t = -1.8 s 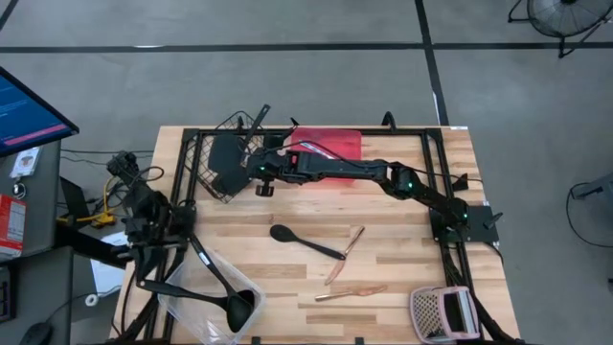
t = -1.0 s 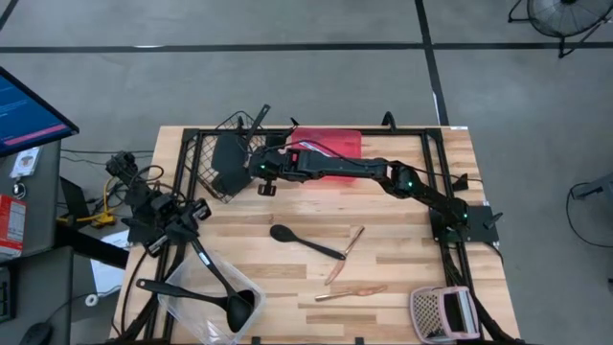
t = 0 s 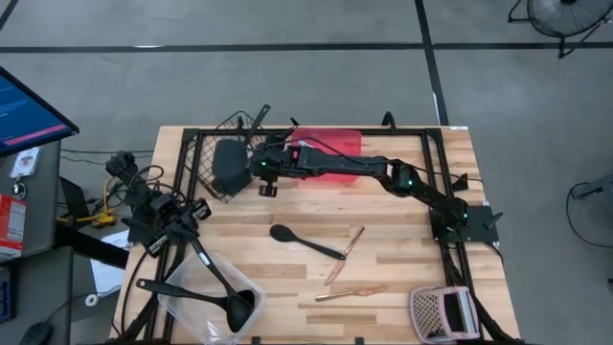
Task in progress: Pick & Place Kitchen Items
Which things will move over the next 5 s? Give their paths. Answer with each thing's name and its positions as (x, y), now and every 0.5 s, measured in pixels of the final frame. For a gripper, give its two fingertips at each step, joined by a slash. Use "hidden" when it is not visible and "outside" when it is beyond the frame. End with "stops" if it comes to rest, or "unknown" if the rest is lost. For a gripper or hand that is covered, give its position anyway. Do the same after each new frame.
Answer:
black slotted spoon: (303, 242) (303, 242) (303, 242) (303, 242) (303, 242) (302, 242) (302, 241) (301, 240) (302, 237) (297, 236) (292, 231)
robot's right gripper: (259, 167)/(260, 161) (252, 169)/(255, 155) (259, 153)/(265, 134) (333, 202)/(339, 182) (306, 265)/(309, 246) (316, 259)/(318, 242) (318, 257)/(322, 242) (318, 243)/(318, 240) (315, 241)/(315, 237) (313, 241)/(314, 237) (303, 240)/(304, 236)

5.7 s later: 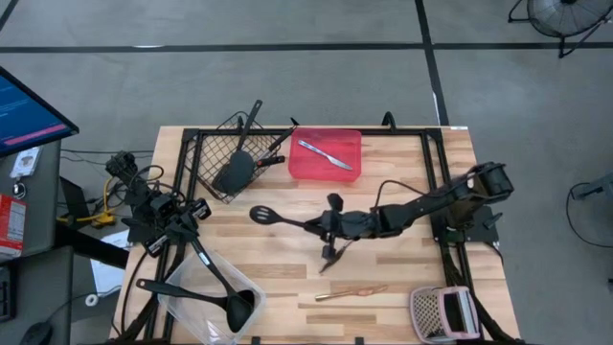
black slotted spoon: (286, 222) (284, 211) (284, 207) (283, 209) (283, 225) (280, 245) (267, 246) (252, 252) (247, 260) (242, 268) (241, 270)
robot's right gripper: (304, 229)/(305, 224) (306, 220)/(306, 215) (307, 217)/(308, 212) (306, 216)/(307, 211) (307, 232)/(306, 226) (304, 247)/(303, 241) (301, 242)/(301, 236) (279, 256)/(278, 250) (274, 272)/(273, 266) (268, 267)/(267, 261) (262, 272)/(261, 267)

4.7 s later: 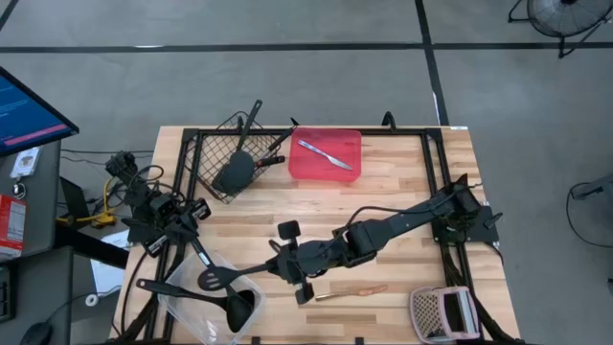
robot's left gripper: (198, 237)/(197, 238) (202, 240)/(201, 240) (207, 245)/(206, 246) (211, 249)/(211, 250) (212, 251)/(212, 251) (212, 250)/(212, 251) (217, 234)/(217, 235) (210, 214)/(209, 215) (203, 210)/(203, 210) (204, 199)/(203, 199) (222, 204)/(216, 218)

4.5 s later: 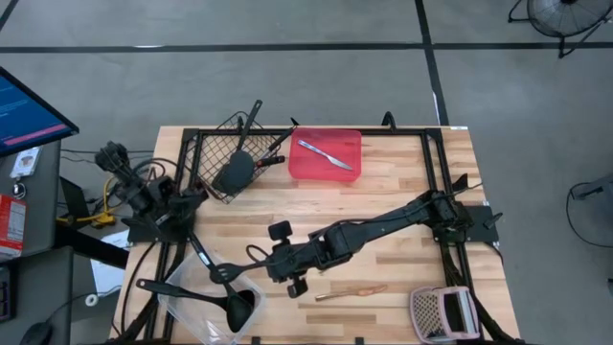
black slotted spoon: (245, 267) (248, 267) (250, 265) (253, 262) (256, 261) (254, 259) (249, 255) (245, 251) (245, 251) (247, 246) (236, 239)
robot's left gripper: (204, 199)/(203, 199) (222, 204)/(216, 218) (238, 205)/(237, 220) (239, 212)/(238, 226) (248, 212)/(247, 226) (264, 237)/(263, 249) (261, 248)/(259, 259) (257, 261)/(256, 266) (258, 262)/(258, 263) (262, 255)/(262, 255) (254, 244)/(253, 244)
robot's right gripper: (268, 264)/(267, 259) (271, 264)/(270, 259) (272, 264)/(270, 259) (276, 259)/(275, 253) (282, 259)/(280, 253) (282, 257)/(281, 252) (273, 252)/(271, 247) (268, 247)/(266, 241) (267, 249)/(265, 242) (273, 243)/(269, 224) (333, 211)/(335, 185)

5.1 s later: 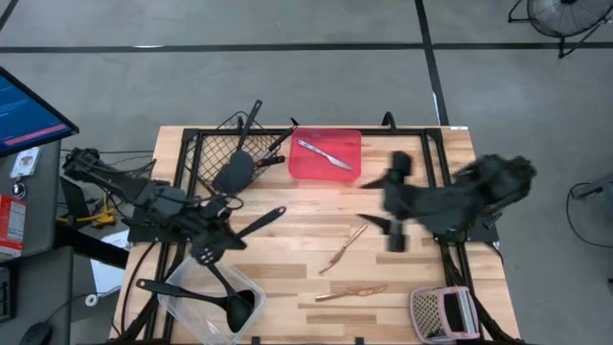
black slotted spoon: (234, 238) (218, 252) (204, 262) (204, 261) (202, 261) (199, 258) (200, 262) (205, 270) (211, 274) (216, 278) (222, 283)
robot's left gripper: (246, 248)/(245, 248) (223, 270)/(223, 271) (222, 268)/(222, 268) (218, 266)/(218, 267) (217, 268)/(217, 269) (216, 265)/(215, 266) (210, 261)/(210, 262) (225, 272)/(225, 273) (236, 272)/(236, 272) (235, 277)/(235, 280) (236, 273)/(234, 282)
robot's right gripper: (356, 212)/(358, 186) (399, 232)/(402, 204) (398, 242)/(401, 214) (446, 184)/(445, 161) (430, 188)/(430, 171) (441, 220)/(437, 209) (444, 220)/(444, 218) (443, 226)/(443, 225) (437, 219)/(437, 218) stops

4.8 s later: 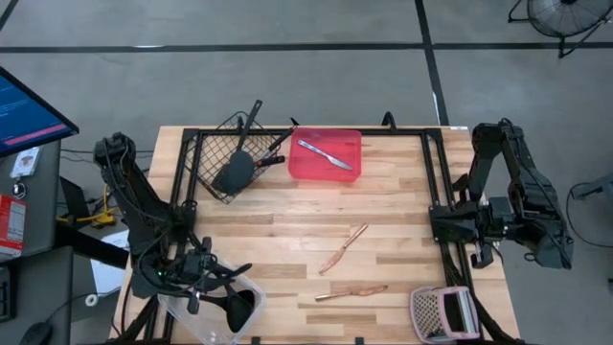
black slotted spoon: (219, 280) (226, 287) (233, 294) stops
copper table knife: (343, 249) (343, 249) (343, 249) (343, 249) (343, 249) (342, 249) (334, 244) (330, 240) stops
robot's left gripper: (236, 275)/(235, 280) (236, 271)/(234, 285) (229, 252)/(225, 270) (212, 212)/(205, 229) stops
robot's right gripper: (436, 219)/(436, 215) (436, 219)/(436, 215) (426, 207)/(426, 202) (366, 229)/(370, 215) (350, 240)/(348, 227) (350, 245)/(346, 234) (345, 241)/(344, 240) (336, 236)/(336, 236) (351, 239)/(349, 232) (360, 241)/(357, 230) (356, 234)/(356, 233)

